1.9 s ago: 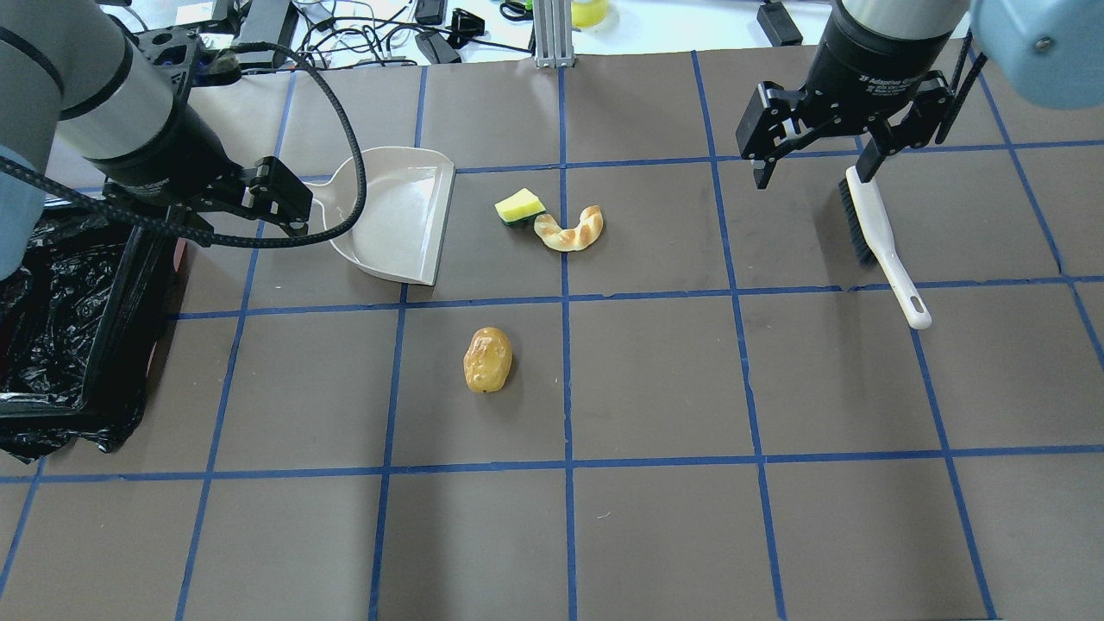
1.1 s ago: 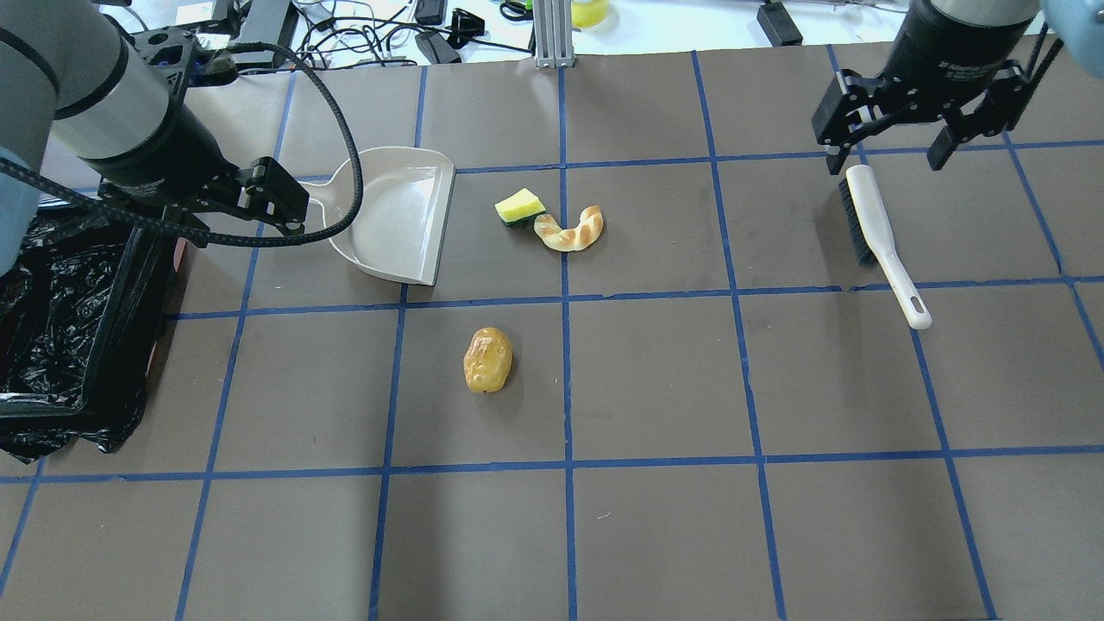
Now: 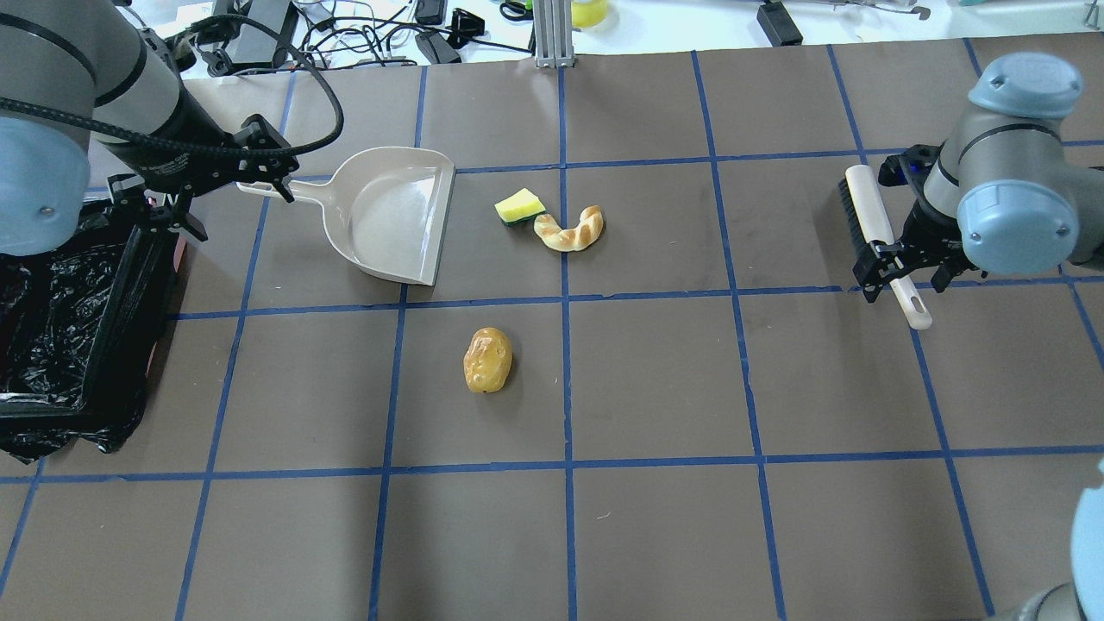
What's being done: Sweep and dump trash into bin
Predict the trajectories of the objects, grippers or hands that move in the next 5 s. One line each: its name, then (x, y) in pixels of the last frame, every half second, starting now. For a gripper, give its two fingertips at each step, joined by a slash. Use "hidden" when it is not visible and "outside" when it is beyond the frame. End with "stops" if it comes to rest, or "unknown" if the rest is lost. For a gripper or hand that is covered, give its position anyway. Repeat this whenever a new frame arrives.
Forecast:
white hand brush: (878, 238) (878, 238) (878, 238) (879, 235) (886, 224) (859, 200) (779, 191) (671, 208) (631, 220) (597, 226) (571, 223)
curved croissant: (569, 231) (569, 231) (569, 231) (569, 231) (569, 231) (569, 231) (569, 231) (569, 231) (568, 231) (559, 234) (538, 240)
robot's left gripper: (209, 235)/(287, 199) (208, 257)/(268, 202) (233, 224)/(271, 164) (259, 205)/(286, 147) (272, 199)/(294, 145) (278, 213)/(293, 161) (287, 222)/(300, 172) (288, 225)/(301, 180) (292, 208)/(297, 190) (279, 205)/(284, 188) (279, 207)/(284, 190)
robot's right gripper: (870, 297)/(934, 288) (874, 306)/(933, 300) (880, 305)/(929, 300) (886, 302)/(917, 299) (897, 296)/(916, 295) (887, 261)/(908, 260) (788, 243)/(809, 242) (667, 268)/(687, 266) (615, 285)/(634, 284) (600, 286)/(619, 285) (590, 284)/(609, 284)

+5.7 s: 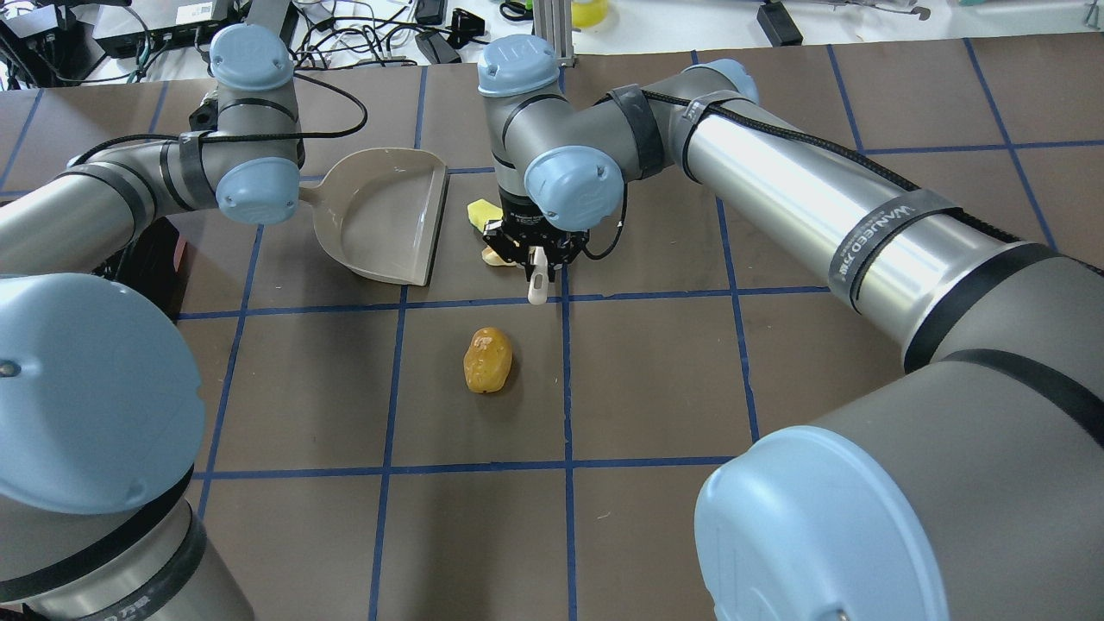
white hand brush: (536, 219) (523, 217) (521, 216) (521, 216) (520, 216) (503, 217) (465, 214) (443, 207) (438, 197) (464, 218) (457, 240)
yellow-green sponge: (488, 216) (474, 220) (473, 221) (473, 221) (471, 221) (452, 225) (411, 240) (387, 255) stops
curved croissant: (509, 248) (498, 248) (497, 248) (497, 248) (496, 249) (478, 251) (446, 256) (434, 257) (426, 255) (422, 251) (410, 245)
robot's right gripper: (535, 277)/(553, 278) (519, 274)/(537, 275) (518, 274)/(536, 275) (518, 274)/(536, 275) (516, 274)/(534, 275) (501, 276)/(519, 278) (449, 268)/(467, 272) (410, 258)/(427, 265) (409, 246)/(426, 253) (449, 269)/(467, 273) (431, 291)/(448, 297)

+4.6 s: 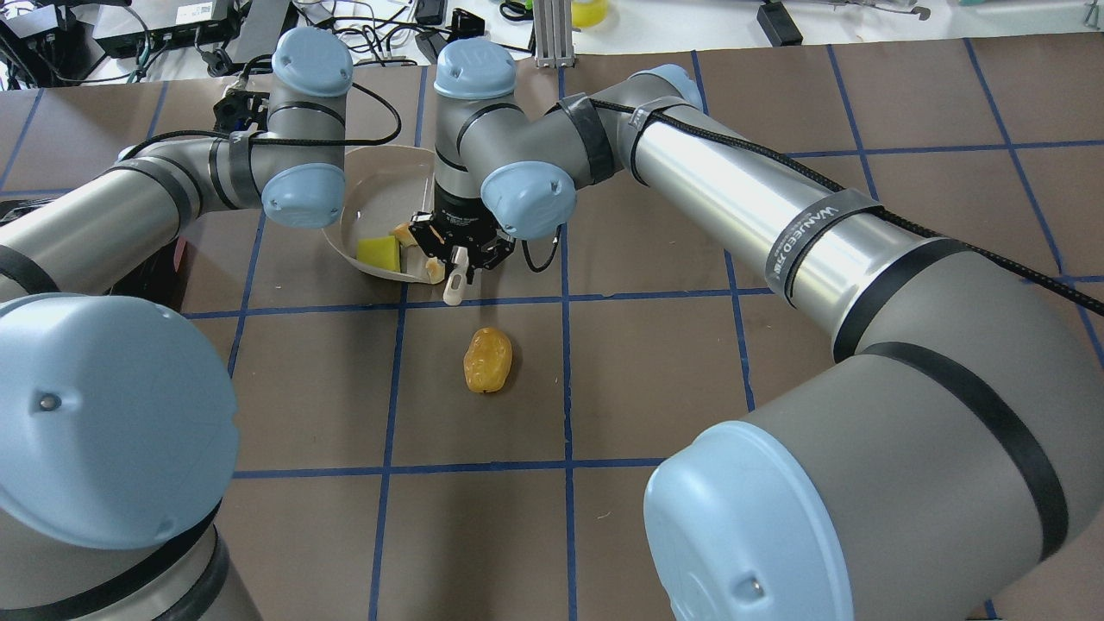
beige dustpan: (374, 210) (374, 210) (374, 210) (374, 210) (374, 216) (370, 243) (367, 280) (366, 307) stops
white hand brush: (467, 221) (454, 240) (436, 238) (461, 223) (516, 235) (565, 299) (572, 366) (545, 397) (519, 386) (493, 374) (467, 360)
yellow-green sponge: (380, 254) (377, 253) (365, 248) (366, 243) (366, 250) (360, 277) (360, 316) (366, 347) (372, 356) (371, 352) (366, 343)
curved croissant: (421, 250) (408, 244) (395, 237) (399, 239) (399, 246) (395, 275) (395, 314) (401, 342) (407, 350) (402, 342) (392, 328)
robot's left gripper: (284, 204)/(288, 186) (284, 203)/(288, 185) (284, 203)/(288, 185) (285, 204)/(290, 186) (283, 204)/(288, 186) (276, 236)/(281, 217) (269, 277)/(274, 257) (274, 313)/(278, 292) (282, 323)/(285, 302) stops
robot's right gripper: (450, 276)/(468, 280) (425, 291)/(443, 297) (397, 286)/(414, 294) (443, 272)/(461, 276) (512, 291)/(531, 291) (574, 365)/(594, 363) (572, 432)/(593, 432) (531, 472)/(551, 474) (496, 458)/(516, 460) (468, 441)/(487, 444) (430, 416)/(449, 420)

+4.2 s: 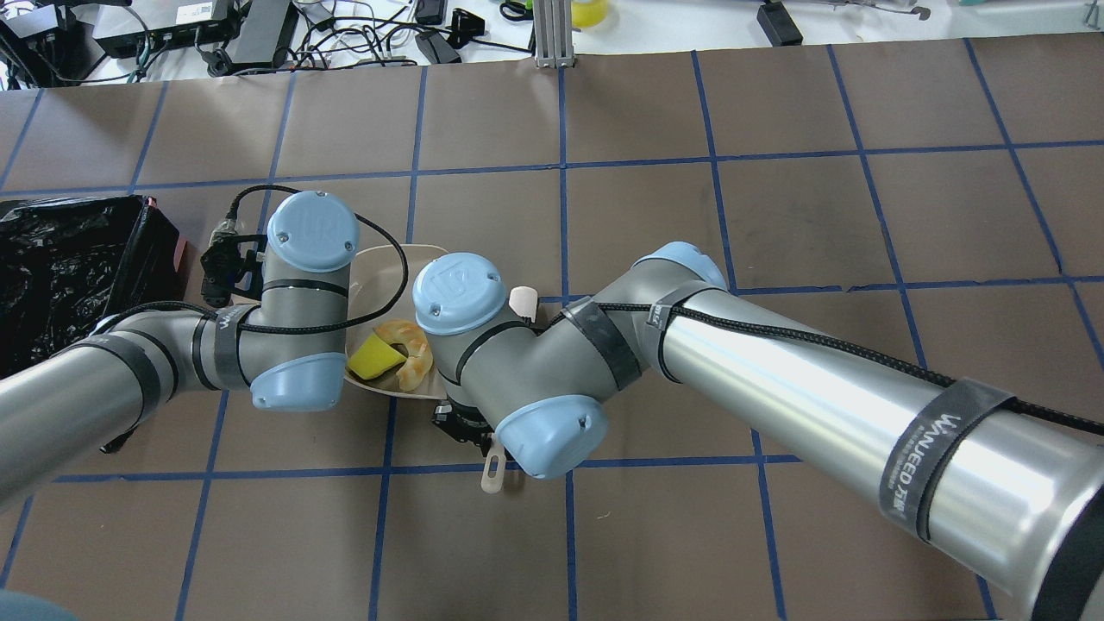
white hand brush: (511, 383) (485, 369) (460, 356) (444, 342) (460, 330) (477, 317) (498, 319) (484, 326) (468, 326) (467, 321) (468, 316)
yellow-green sponge: (374, 359) (369, 349) (364, 340) stops
curved croissant: (409, 352) (399, 338) (389, 323) stops
robot's right gripper: (489, 451)/(509, 454) (456, 432)/(476, 435) (424, 411)/(443, 415) (412, 403)/(432, 407) (423, 388)/(443, 391) (468, 382)/(488, 382) (505, 385)/(524, 383) (477, 394)/(497, 395) (431, 391)/(451, 393) (413, 387)/(433, 391) (450, 377)/(470, 379)

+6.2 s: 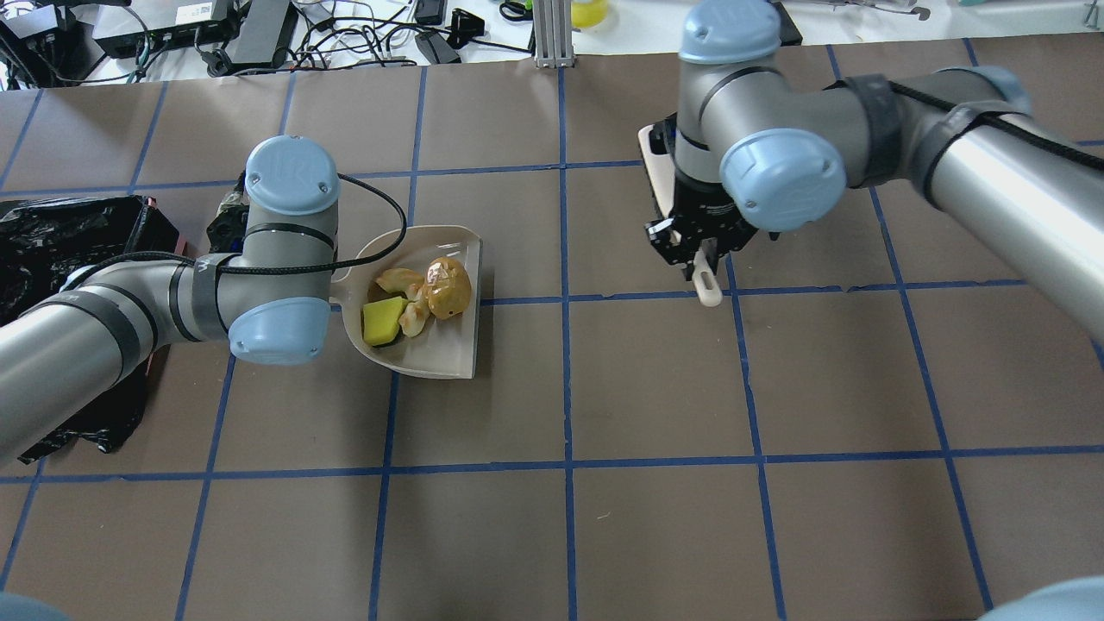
beige dustpan: (404, 300) (441, 256) (464, 194) (443, 141) (389, 102) (282, 109) (177, 141) (105, 186) (33, 231) (6, 242) (7, 262)
white hand brush: (676, 207) (803, 188) (873, 194) (889, 205) (886, 213) stops
yellow-green sponge: (383, 321) (421, 281) (446, 229) (427, 185) (376, 153) (278, 161) (178, 192) (102, 232) (27, 271) hidden hidden
curved croissant: (407, 297) (442, 256) (466, 200) (447, 152) (395, 118) (295, 125) (192, 160) (112, 203) (32, 247) hidden hidden
yellow-brown potato: (447, 286) (481, 240) (499, 171) (474, 112) (415, 68) (307, 72) (200, 108) (121, 159) (42, 210) (3, 245) (0, 271)
robot's left gripper: (310, 307)/(313, 286) (353, 276)/(354, 255) (382, 233)/(382, 211) (360, 189)/(359, 167) (309, 174)/(307, 152) (219, 180)/(217, 158) (105, 218)/(106, 194) (19, 262)/(23, 237) outside outside outside
robot's right gripper: (689, 276)/(709, 272) (826, 249)/(846, 245) (896, 258)/(917, 256) (902, 267)/(921, 266) (899, 271)/(919, 270) (903, 272)/(922, 271) (902, 271)/(931, 268) (892, 250)/(958, 244) (908, 219)/(982, 212) (936, 198)/(1022, 188) (890, 182)/(982, 167)

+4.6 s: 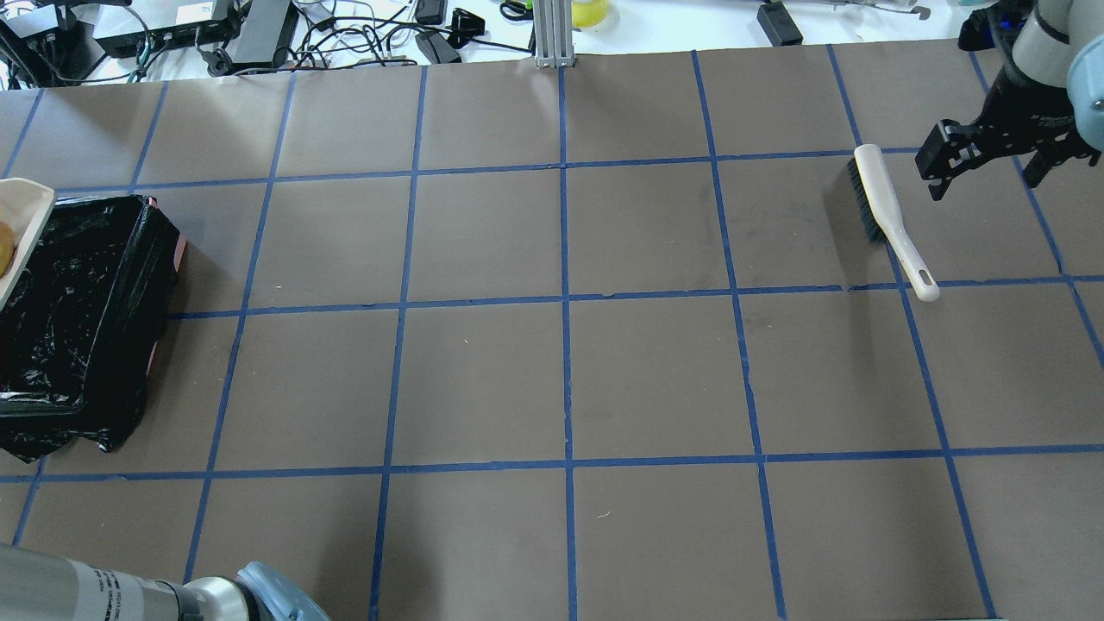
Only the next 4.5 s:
beige dustpan: (5, 242) (7, 264) (5, 272) (8, 256) (6, 266) (4, 278) (4, 289) (5, 294) hidden hidden
yellow-brown potato: (0, 248) (0, 271) hidden (0, 266) (10, 289) (20, 314) (66, 320) (101, 329) (97, 342) (97, 342)
robot's right gripper: (936, 195)/(1023, 184) (878, 181)/(971, 168) (809, 176)/(902, 172) (772, 175)/(867, 173) (765, 180)/(859, 177) (761, 182)/(856, 179) (739, 180)/(831, 180) stops

